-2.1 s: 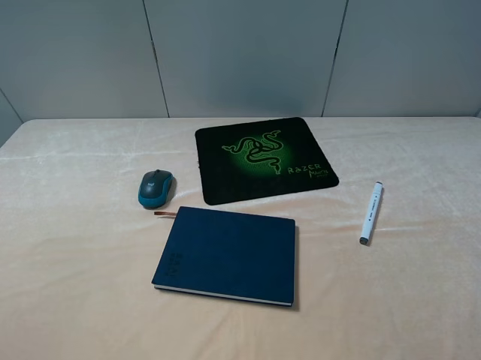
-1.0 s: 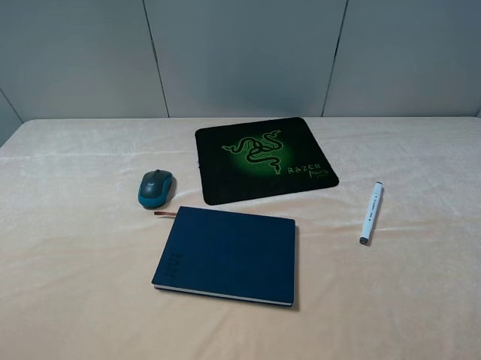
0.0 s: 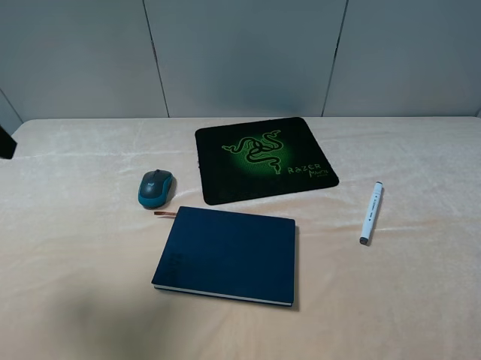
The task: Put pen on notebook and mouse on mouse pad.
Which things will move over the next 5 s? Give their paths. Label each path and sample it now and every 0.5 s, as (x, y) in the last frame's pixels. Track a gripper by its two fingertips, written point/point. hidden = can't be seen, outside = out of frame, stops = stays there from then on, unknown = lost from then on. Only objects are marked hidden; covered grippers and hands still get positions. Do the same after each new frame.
blue and gray computer mouse: (156, 188) (156, 188) (156, 188) (156, 188) (158, 189) (161, 170) (164, 148) (186, 142) (221, 147) (245, 152) (247, 154)
left gripper: (0, 155)/(11, 158) (44, 152)/(111, 157) (114, 173)/(172, 178) (132, 187)/(182, 192) (141, 194)/(179, 199) (145, 176)/(180, 181) (148, 154)/(182, 158) (171, 148)/(204, 152) (206, 152)/(238, 157) (229, 156)/(260, 160) (228, 157)/(266, 162)

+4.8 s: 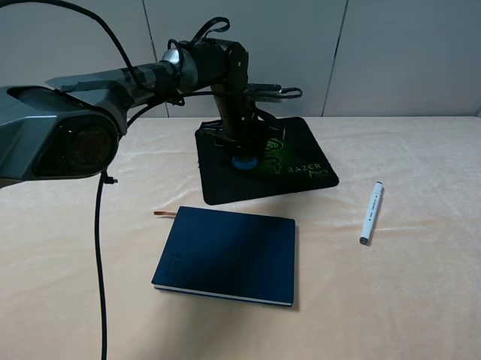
left gripper: (231, 157)/(262, 161) (224, 154)/(272, 163) (214, 129)/(265, 138) (199, 68)/(257, 80) (116, 65)/(183, 85) outside outside outside outside outside outside

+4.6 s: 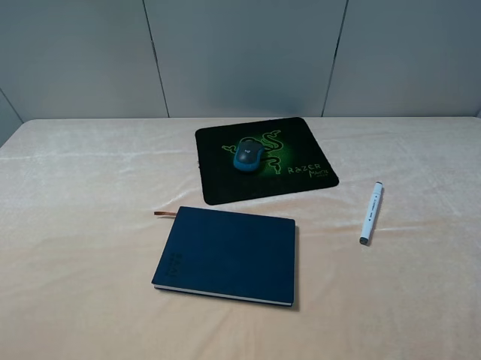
right gripper: outside outside outside outside (413, 140)/(479, 138) (365, 177)/(426, 174) (353, 198)/(410, 197) (349, 209)/(403, 208) (347, 217)/(398, 215) (357, 221)/(386, 219) (366, 220)/(379, 218)

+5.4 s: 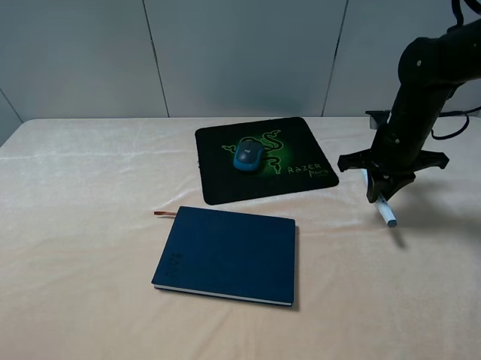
white marker pen: (377, 195) (361, 181) (291, 200) (250, 225) (240, 242) (241, 250) stops
right gripper: (371, 202)/(386, 200) (354, 187)/(370, 184) (286, 209)/(299, 203) (247, 237)/(259, 229) (237, 253)/(249, 245) (232, 258)/(248, 246) (211, 271)/(260, 236) (214, 227)/(270, 191) (258, 184)/(319, 142) (362, 241)/(470, 187) outside

